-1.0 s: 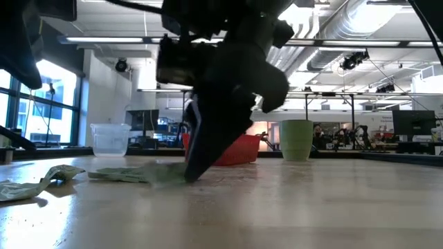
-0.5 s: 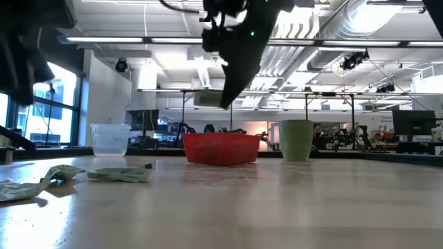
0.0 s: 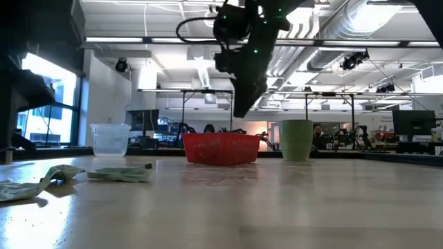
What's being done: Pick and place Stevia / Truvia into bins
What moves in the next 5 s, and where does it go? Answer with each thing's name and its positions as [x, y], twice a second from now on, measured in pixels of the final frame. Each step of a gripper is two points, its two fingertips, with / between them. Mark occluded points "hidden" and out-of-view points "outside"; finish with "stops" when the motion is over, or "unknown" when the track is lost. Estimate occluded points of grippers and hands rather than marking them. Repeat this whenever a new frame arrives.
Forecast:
green sweetener packet: [19, 190] [18, 184] [109, 100] [184, 82] [216, 130] [220, 131] stops
green sweetener packet: [64, 173] [64, 173] [73, 173] [79, 173] [79, 173] [78, 173] [82, 171] [132, 133] [198, 80] hidden hidden
green sweetener packet: [120, 174] [120, 174] [120, 174] [120, 174] [120, 174] [120, 174] [126, 174] [134, 174] [134, 174] [134, 174] [144, 159]
robot's left gripper: outside [1, 205]/outside [47, 138]/[43, 138] [199, 73]/[199, 72] [193, 103]/[195, 93] [102, 98]/[73, 80] [97, 176]/[51, 186] [90, 150]/[84, 149] [215, 107]/[216, 104] [143, 79]/[137, 64] [91, 61]/[88, 46]
robot's right gripper: [234, 115]/[238, 116] [261, 100]/[261, 101] [299, 83]/[297, 79] [352, 106]/[361, 110] [302, 92]/[312, 110] [261, 107]/[261, 121] [275, 105]/[274, 118] [302, 123]/[298, 125] [297, 108]/[301, 107] [227, 91]/[234, 106] [134, 125]/[159, 139]

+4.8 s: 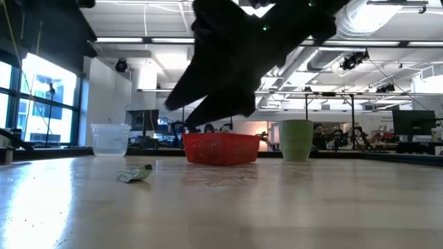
green sweetener packet: [134, 174] [157, 136] [181, 99] [206, 97] [223, 130] stops
robot's left gripper: [98, 57]/[98, 40] [86, 63]/[81, 47] [82, 63]/[70, 50] [94, 64]/[88, 55] [112, 79]/[112, 69] [137, 31]/[143, 25] [146, 23]/[144, 5] [108, 48]/[107, 34] [79, 122]/[83, 115] stops
robot's right gripper: [172, 101]/[188, 120] [119, 176]/[154, 167] [158, 193]/[160, 193] [214, 92]/[214, 92] [232, 92]/[241, 94] [365, 36]/[373, 52] outside/[342, 7] outside/[354, 30] [355, 50]/[341, 76] stops

